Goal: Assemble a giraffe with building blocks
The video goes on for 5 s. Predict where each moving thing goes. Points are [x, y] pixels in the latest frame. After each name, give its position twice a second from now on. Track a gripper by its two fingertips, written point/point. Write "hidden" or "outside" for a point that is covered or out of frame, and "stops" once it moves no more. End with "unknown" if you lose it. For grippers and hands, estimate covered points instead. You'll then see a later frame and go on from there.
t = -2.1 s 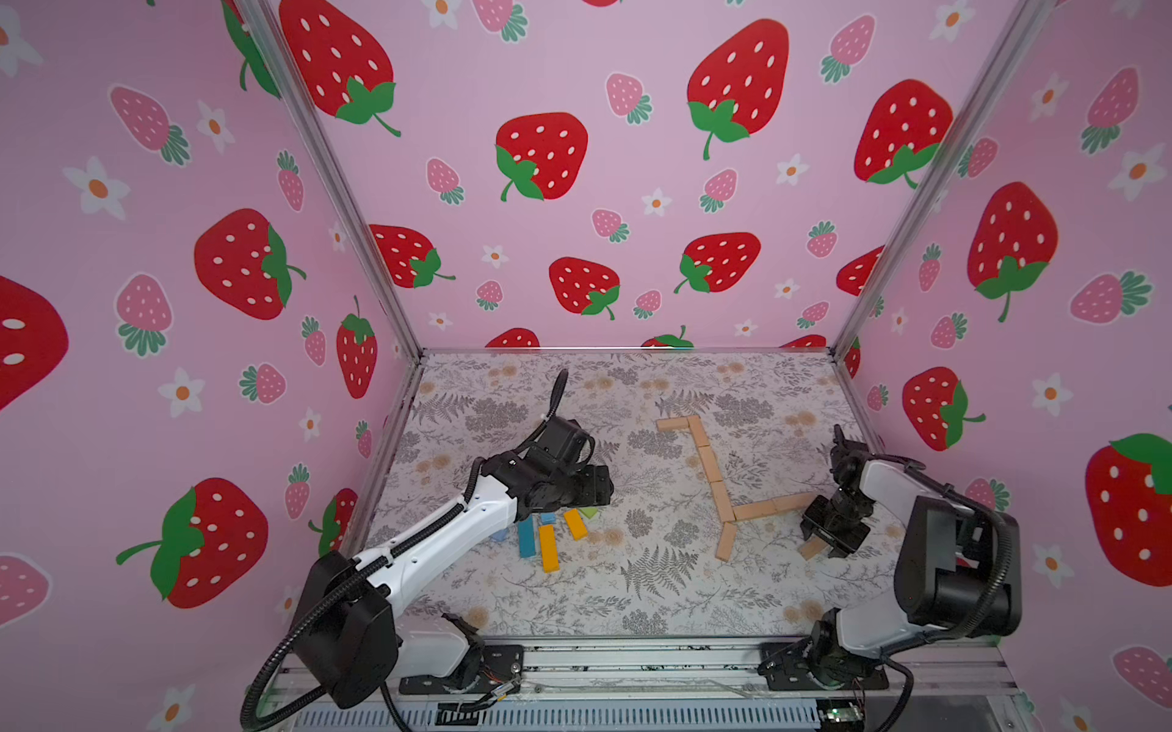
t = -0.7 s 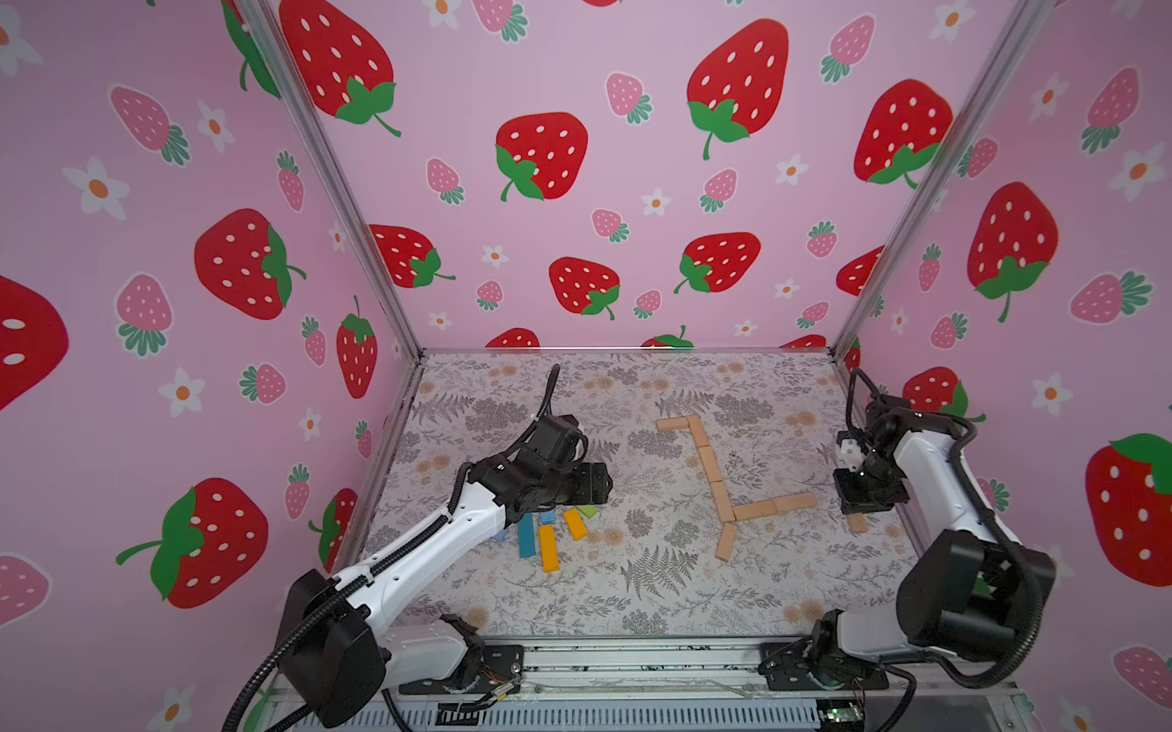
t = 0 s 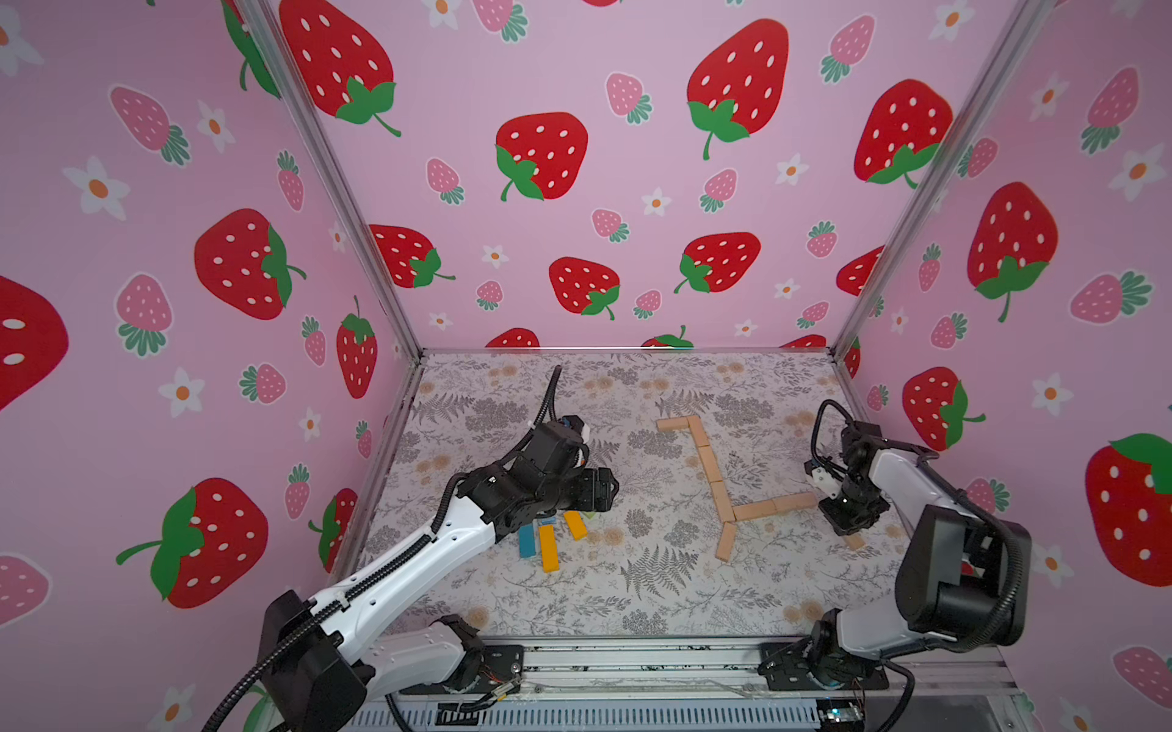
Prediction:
robot's left gripper: [579, 485]/[618, 487] [580, 487]/[619, 489] [580, 487]/[619, 490] [580, 488]/[619, 490] [580, 488]/[619, 490] [580, 488]/[619, 490] [580, 488]/[619, 490] [580, 487]/[619, 490] [578, 490]/[616, 493] [541, 492]/[583, 493] [521, 498]/[565, 492]
robot's right gripper: [839, 532]/[848, 527] [827, 533]/[836, 528] [826, 532]/[834, 527] [822, 528]/[830, 523] [821, 528]/[828, 523] [820, 526]/[828, 521] [817, 528]/[833, 517] [820, 520]/[844, 504] [832, 458]/[882, 431] [793, 427]/[850, 429] [679, 494]/[727, 488]

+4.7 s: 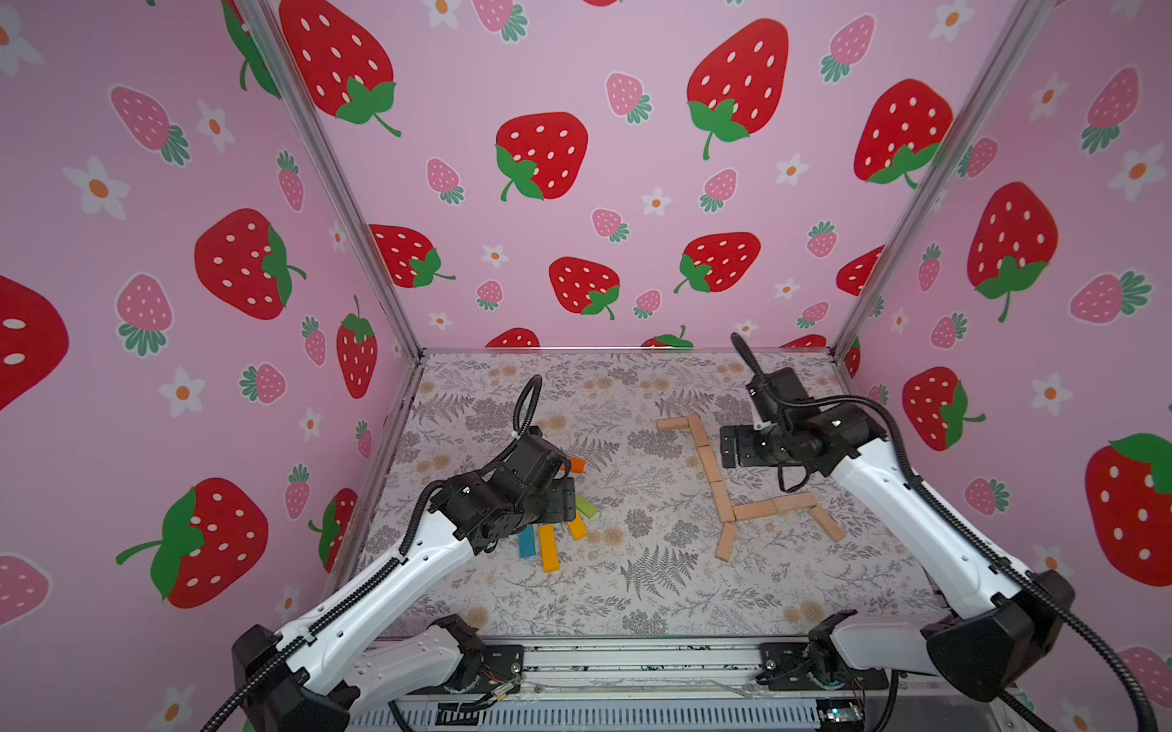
lime green block: hidden hidden [524, 498] [524, 498] [524, 498] [526, 486] [535, 425] [543, 428] [551, 432] [551, 430] hidden
robot's left gripper: [527, 498]/[571, 495] [520, 498]/[563, 491] [508, 496]/[544, 484] [506, 496]/[536, 481] [514, 496]/[536, 484] [517, 496]/[530, 490] [531, 415]/[544, 413] [560, 418]/[570, 424] [561, 426]/[565, 436] [559, 423]/[561, 434] [562, 415]/[562, 438]
robot's right gripper: [722, 450]/[773, 448] [664, 507]/[712, 498] [660, 509]/[706, 500] [660, 512]/[706, 503] [660, 513]/[706, 503] [660, 513]/[705, 503] [670, 499]/[714, 492] [682, 501]/[721, 489] [678, 500]/[715, 483] [671, 501]/[707, 483] [668, 501]/[704, 484]

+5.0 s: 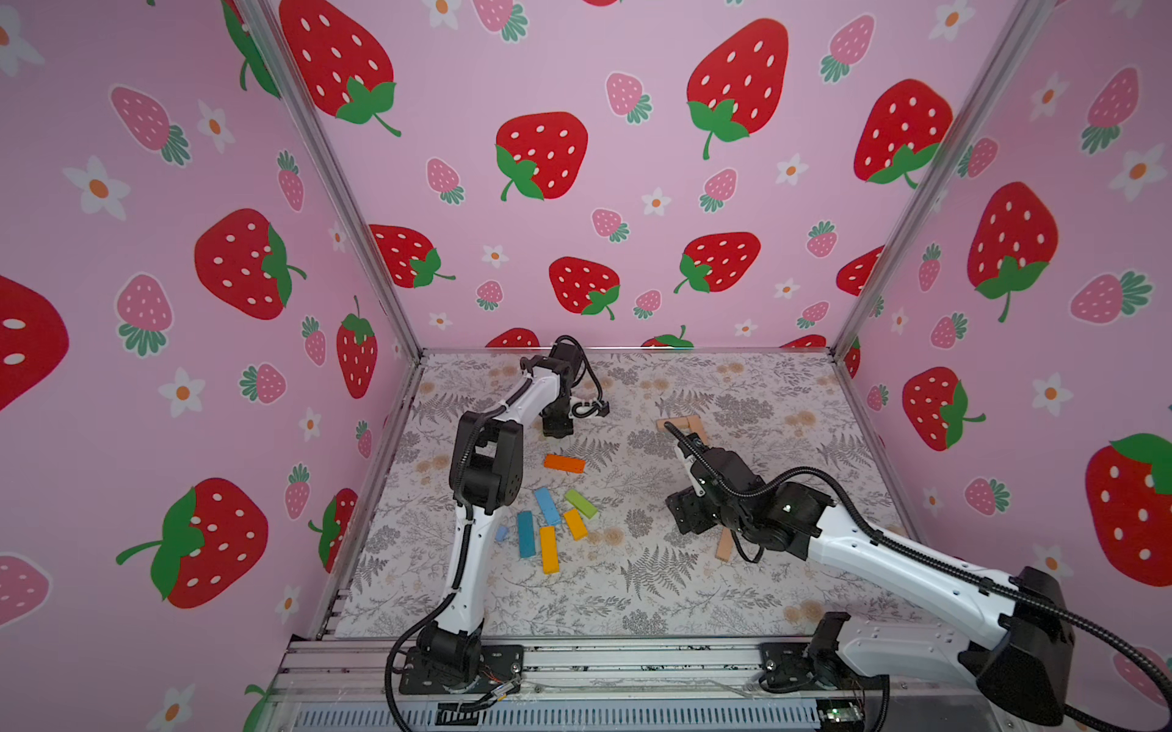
robot's left gripper: [561, 416]/[562, 438] [564, 395]/[566, 433] [525, 355]/[552, 401] [432, 425]/[495, 438] [470, 506]/[514, 495] [501, 538]/[535, 517] [501, 537]/[534, 515] [500, 536]/[533, 514] [500, 532]/[534, 510] stops
robot's right gripper: [668, 501]/[704, 484] [666, 499]/[702, 480] [637, 470]/[670, 444] [606, 465]/[627, 430] [591, 464]/[608, 434] [571, 467]/[587, 439] [564, 473]/[580, 447] [572, 468]/[578, 460] [583, 451]/[593, 446] [587, 440]/[598, 439] [576, 447]/[588, 446]

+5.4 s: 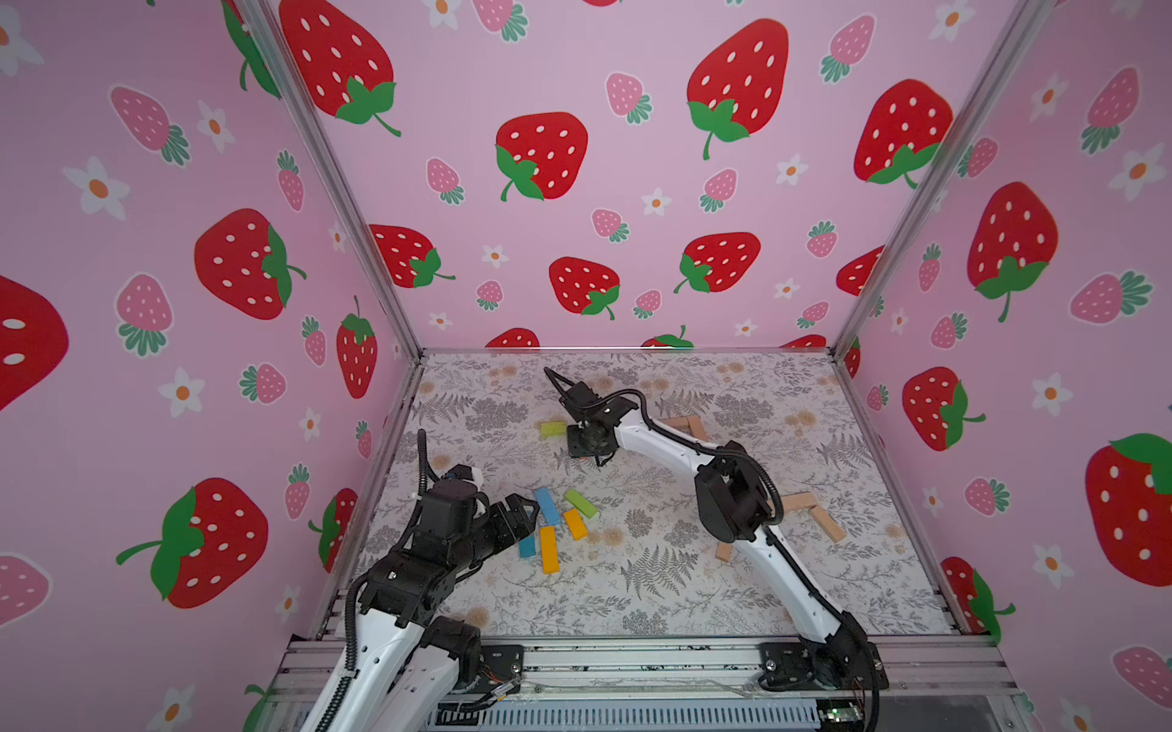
robot's left gripper: [503, 526]/[537, 506] [503, 526]/[537, 506] [502, 526]/[536, 506] [502, 526]/[536, 506] [501, 527]/[536, 507] [501, 528]/[536, 508] [497, 527]/[533, 507] [489, 527]/[526, 506] [504, 538]/[536, 519] [522, 518]/[556, 501] [531, 516]/[561, 503]
robot's right gripper: [573, 448]/[590, 447] [571, 444]/[582, 444] [568, 444]/[582, 444] [562, 445]/[578, 445] [560, 444]/[577, 445] [555, 443]/[580, 444] [561, 444]/[592, 441] [587, 440]/[616, 434] [613, 493]/[639, 483] [605, 505]/[633, 491] [607, 507]/[635, 494]

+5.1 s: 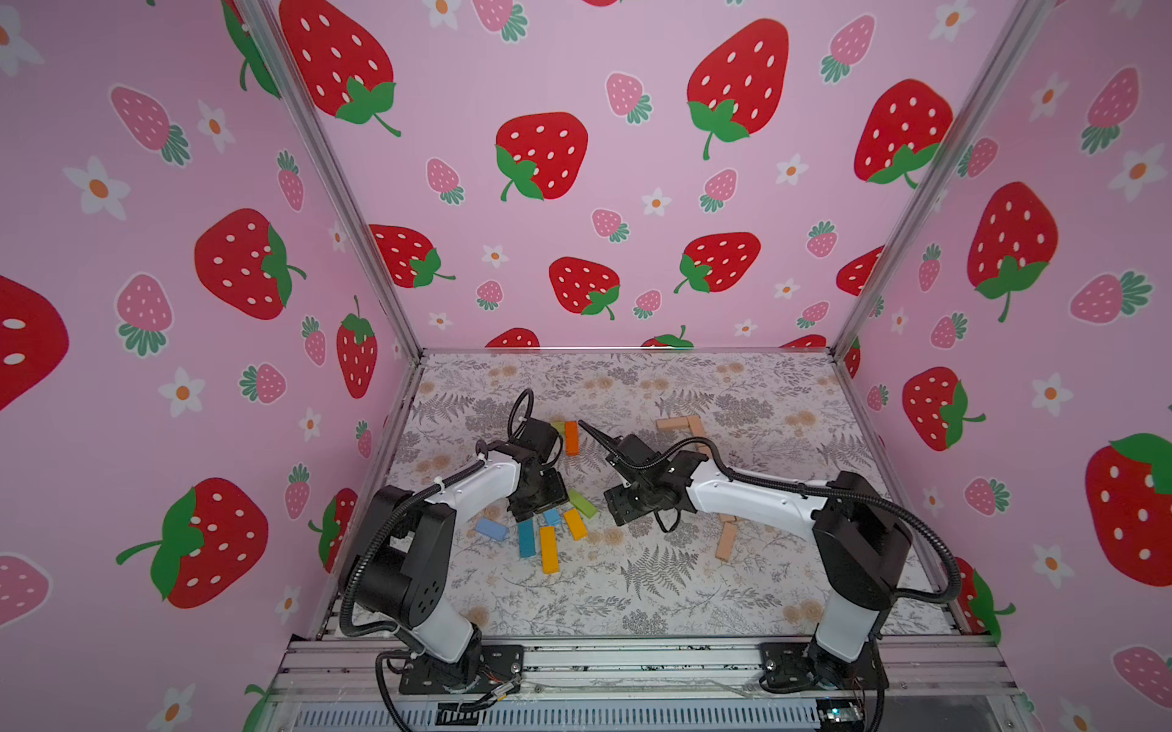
light blue block: [546, 507] [548, 507] [559, 481] [566, 485] [573, 488] [576, 485] [575, 483] stops
robot's left gripper: [534, 513]/[562, 501] [544, 509]/[558, 503] [556, 477]/[569, 474] [590, 475]/[603, 474] [575, 484]/[588, 483] [572, 481]/[585, 480] stops

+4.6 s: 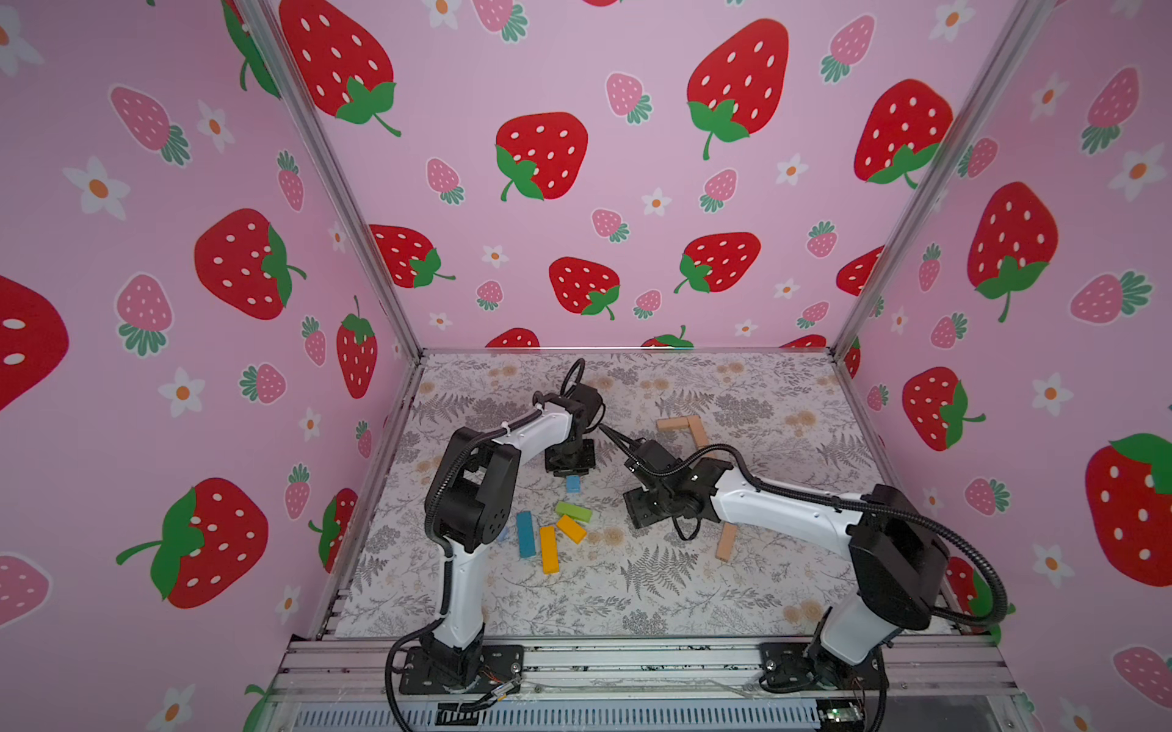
robot's left gripper: [568, 475]/[580, 474] [569, 474]/[582, 473] [569, 473]/[582, 472] [566, 473]/[582, 471] [564, 472]/[585, 470] [560, 444]/[595, 440] [503, 452]/[548, 441] [469, 500]/[512, 481] stops
robot's right gripper: [629, 509]/[657, 498] [629, 509]/[657, 498] [629, 509]/[657, 498] [628, 507]/[656, 497] [627, 507]/[655, 497] [629, 507]/[658, 496] [603, 513]/[631, 497] [577, 530]/[600, 511] [582, 522]/[603, 503] [574, 526]/[593, 507] [582, 526]/[591, 519]

